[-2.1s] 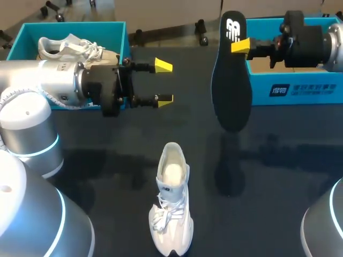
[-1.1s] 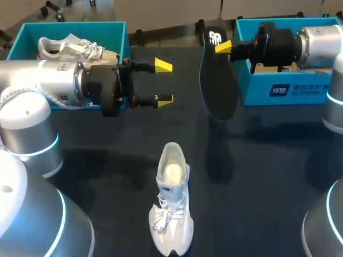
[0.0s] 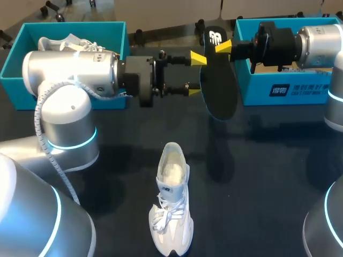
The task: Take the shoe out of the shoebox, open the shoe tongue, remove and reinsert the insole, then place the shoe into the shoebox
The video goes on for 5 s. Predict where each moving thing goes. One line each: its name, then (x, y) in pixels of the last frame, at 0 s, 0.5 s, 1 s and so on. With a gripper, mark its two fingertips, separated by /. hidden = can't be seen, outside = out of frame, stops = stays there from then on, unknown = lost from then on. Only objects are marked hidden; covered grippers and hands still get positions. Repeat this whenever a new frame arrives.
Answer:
black and blue insole: (219, 76) (219, 75) (220, 73) (221, 71) (222, 70) (217, 73) (192, 79) (174, 84) (165, 88) (162, 86) (161, 81)
robot's left gripper: (206, 63)/(203, 86) (213, 66)/(211, 79) (215, 66)/(213, 75) (215, 66)/(214, 74) (217, 70)/(217, 72) (214, 72)/(213, 73) (186, 74)/(186, 75) (164, 82)/(163, 84) (158, 83)/(157, 86) (157, 82)/(156, 85) (154, 76)/(154, 78)
robot's right gripper: (215, 51)/(215, 52) (215, 51)/(215, 52) (215, 51)/(215, 52) (215, 51)/(215, 52) (215, 51)/(215, 52) (215, 46)/(214, 56) (219, 49)/(217, 74) (219, 52)/(217, 77) stops

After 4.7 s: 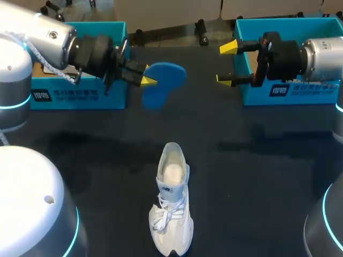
black and blue insole: (162, 84) (160, 79) (159, 84) (159, 89) (165, 94) (170, 98) stops
robot's left gripper: (157, 79)/(156, 82) (154, 74)/(153, 75) (154, 78)/(154, 78) (153, 79)/(153, 78) (160, 82)/(160, 81) (166, 84)/(166, 82) stops
robot's right gripper: (220, 53)/(217, 77) (220, 53)/(217, 77) (220, 53)/(217, 77) (220, 53)/(217, 77) (220, 53)/(217, 77) (220, 53)/(217, 77) (220, 53)/(217, 77) (210, 41)/(214, 69) (197, 28)/(210, 56) (185, 24)/(208, 48) (175, 23)/(203, 45)

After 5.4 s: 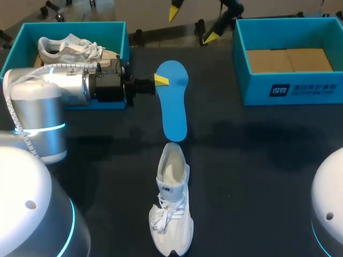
robot's right gripper: (169, 23)/(200, 41) (148, 30)/(182, 40) (144, 45)/(181, 50) (137, 55)/(173, 57) (138, 52)/(175, 58) (159, 59)/(194, 68) (163, 58)/(195, 70) (168, 60)/(198, 72) (179, 66)/(203, 81) (184, 63)/(202, 78) (191, 68)/(201, 86)

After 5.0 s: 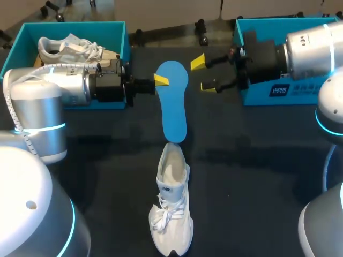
black and blue insole: (173, 100) (173, 100) (164, 87) (156, 75) (148, 63) (145, 61) (142, 59) (143, 60) (149, 65) (154, 70) (158, 74)
robot's left gripper: (168, 84)/(168, 82) (168, 84)/(168, 82) (166, 68)/(166, 67) (149, 56)/(148, 55) (142, 61)/(141, 61) (141, 63)/(140, 64) (141, 56)/(141, 58) (133, 67)/(134, 69) (140, 68)/(141, 70) (148, 73)/(148, 74) (153, 77)/(153, 78)
robot's right gripper: (191, 68)/(201, 86) (192, 70)/(197, 91) (193, 73)/(195, 94) (193, 72)/(196, 94) (193, 72)/(196, 94) (193, 72)/(196, 93) (193, 72)/(195, 93) (193, 72)/(196, 94) (193, 72)/(196, 94) (193, 72)/(196, 93) (190, 75)/(194, 95)

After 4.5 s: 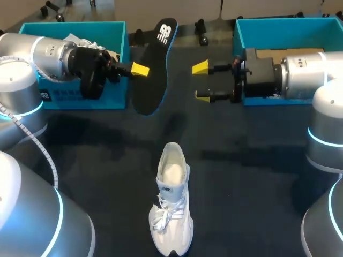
black and blue insole: (154, 70) (158, 74) (162, 78) (163, 78) (163, 78) (163, 78) (163, 78) (163, 78) (163, 79) (165, 80) (168, 83)
robot's left gripper: (148, 73)/(148, 74) (153, 77)/(153, 78) (157, 80)/(157, 81) (158, 80)/(158, 81) (158, 80)/(158, 81) (158, 80)/(158, 81) (158, 80)/(158, 81) (158, 80)/(158, 81) (158, 80)/(158, 81) (158, 81)/(158, 82) (143, 77)/(142, 92)
robot's right gripper: (193, 72)/(196, 93) (190, 75)/(194, 95) (179, 73)/(185, 91) (177, 76)/(182, 94) (163, 79)/(171, 94) (165, 87)/(170, 95) (164, 87)/(168, 94) (162, 87)/(165, 92) (163, 87)/(164, 90) (164, 89)/(165, 90) (170, 94)/(170, 94)

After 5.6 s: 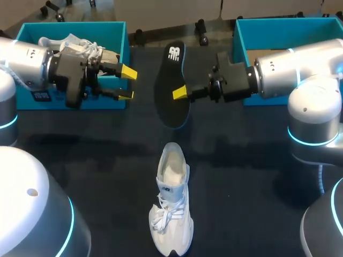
black and blue insole: (172, 87) (174, 90) (177, 92) (179, 95) (178, 108) (178, 111) (173, 111) (171, 112) stops
robot's left gripper: (136, 77)/(132, 95) (137, 83)/(125, 102) (134, 95)/(115, 117) (134, 95)/(113, 117) (128, 114)/(108, 137) (128, 113)/(108, 136) (124, 126)/(109, 150) (126, 143)/(113, 167) (131, 149)/(121, 174) (139, 153)/(130, 178) (141, 159)/(133, 183)
robot's right gripper: (173, 97)/(174, 97) (179, 104)/(180, 104) (181, 110)/(181, 110) (182, 113)/(182, 113) (180, 128)/(180, 127) (180, 130)/(180, 130) (174, 132)/(175, 132) (173, 133)/(173, 133) (173, 136)/(173, 136) stops

